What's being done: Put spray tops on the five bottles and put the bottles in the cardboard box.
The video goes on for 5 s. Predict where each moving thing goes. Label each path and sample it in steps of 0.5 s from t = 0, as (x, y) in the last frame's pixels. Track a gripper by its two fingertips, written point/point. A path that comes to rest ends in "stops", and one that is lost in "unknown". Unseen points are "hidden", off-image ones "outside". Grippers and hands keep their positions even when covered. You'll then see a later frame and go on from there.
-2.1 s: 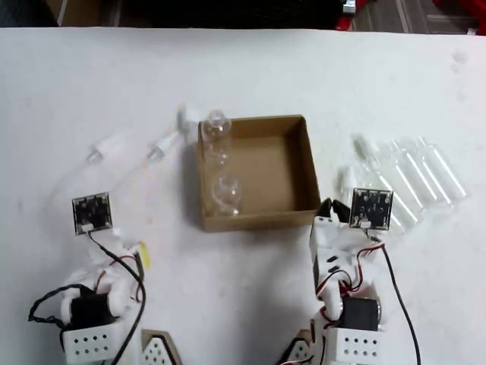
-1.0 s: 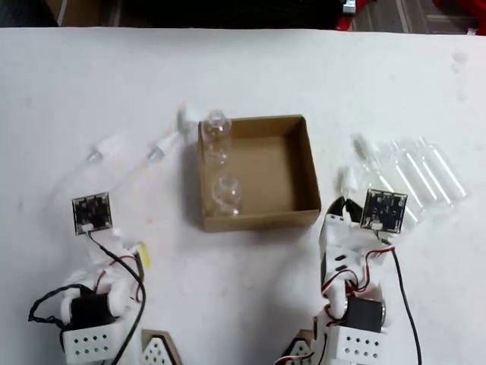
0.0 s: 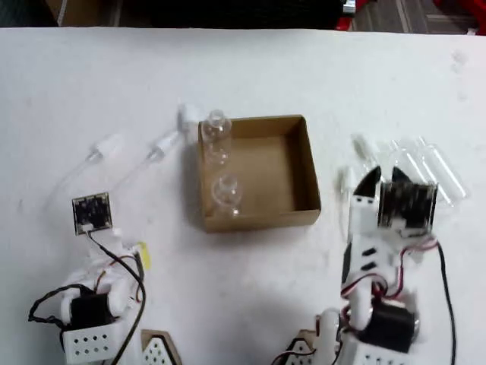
clear plastic bottle: (390, 196) (390, 196) (390, 196) (390, 196) (389, 196) (388, 196) (362, 175) (336, 154) (306, 138) (269, 144) (259, 151)
right gripper: (379, 166)/(395, 167) (374, 150)/(399, 143) (363, 160)/(388, 149) (365, 168)/(389, 157) (367, 173)/(387, 163) (370, 175)/(382, 168) (352, 141)/(366, 136) (333, 107)/(350, 105) (308, 85)/(326, 84) (261, 108)/(278, 104) (249, 118)/(265, 113)

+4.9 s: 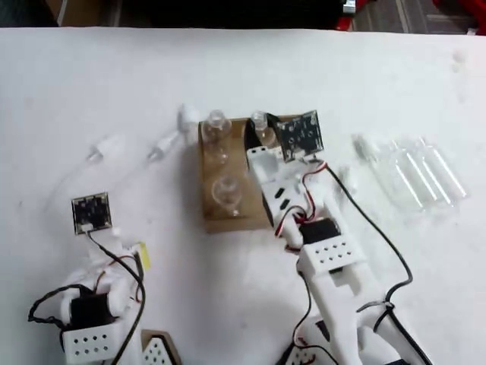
clear plastic bottle: (259, 151) (257, 151) (259, 153) (263, 155) (265, 156) (267, 157) (267, 160) stops
right gripper: (250, 118)/(266, 113) (248, 119)/(263, 114) (251, 125)/(267, 121) (254, 130)/(276, 124) (256, 133)/(284, 126) (257, 137)/(287, 128) (259, 136)/(290, 127) (266, 131)/(298, 122) (288, 135)/(322, 126) (328, 154)/(362, 152) (368, 158)/(403, 163)

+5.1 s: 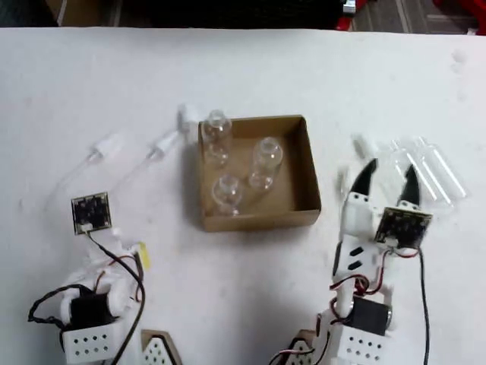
white spray top with tube: (348, 193) (348, 193) (348, 193) (348, 193) (348, 193) (348, 193) (348, 193) (349, 193) (355, 188) (346, 184) (343, 183)
right gripper: (376, 158)/(412, 164) (376, 148)/(415, 148) (367, 147)/(406, 144) (366, 148)/(402, 138) (358, 161)/(390, 147) (351, 169)/(382, 155) (343, 176)/(374, 164) (343, 177)/(369, 167) (357, 156)/(378, 147) (342, 159)/(365, 148) (366, 143)/(389, 135)

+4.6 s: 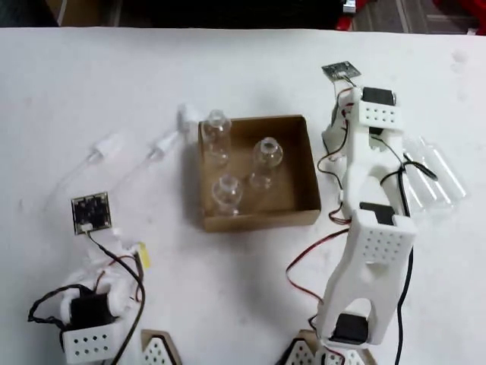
clear plastic bottle: (411, 176) (411, 176) (411, 176) (411, 176) (411, 178) (411, 178) (411, 178) (412, 171) (423, 140) (419, 118) (361, 120)
clear plastic bottle: (439, 173) (439, 173) (439, 173) (439, 173) (431, 177) (436, 175) (438, 174) (439, 173) (428, 178) (419, 183) (418, 183)
right gripper: (338, 160)/(361, 150) (373, 139)/(395, 131) (385, 146)/(408, 138) (393, 154)/(415, 145) (392, 162)/(407, 154) (392, 162)/(405, 155) (393, 159)/(406, 152) (401, 147)/(414, 140) (424, 114)/(438, 110) (427, 87)/(443, 86) (367, 81)/(383, 80)

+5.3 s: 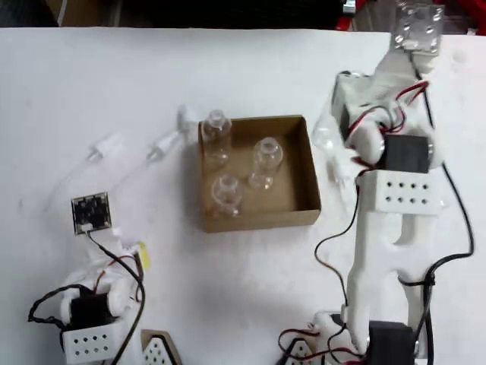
clear plastic bottle: (334, 114) (318, 110) (303, 109) (297, 117) (294, 124) (294, 127) (293, 132) (286, 135) stops
right gripper: (342, 74)/(358, 75) (324, 74)/(340, 75) (307, 76)/(324, 78) (298, 84)/(314, 85) (293, 92)/(308, 93) (295, 96)/(317, 96) (297, 96)/(322, 96) (292, 86)/(317, 85) (336, 73)/(364, 75) (428, 78)/(455, 88) (428, 78)/(455, 87)

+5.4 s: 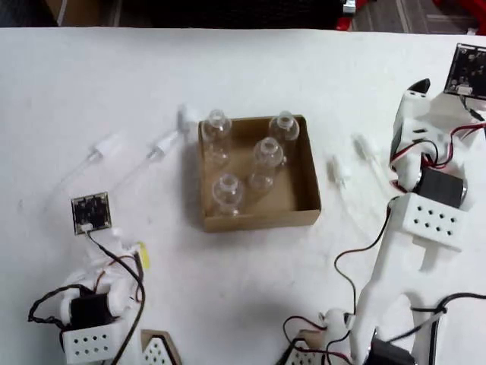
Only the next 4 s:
right gripper: (428, 79)/(456, 87) (420, 103)/(449, 105) (416, 113)/(445, 113) (416, 113)/(445, 114) (416, 114)/(445, 114) (407, 128)/(435, 124) (399, 147)/(425, 137) (397, 156)/(417, 146) (396, 159)/(411, 150)

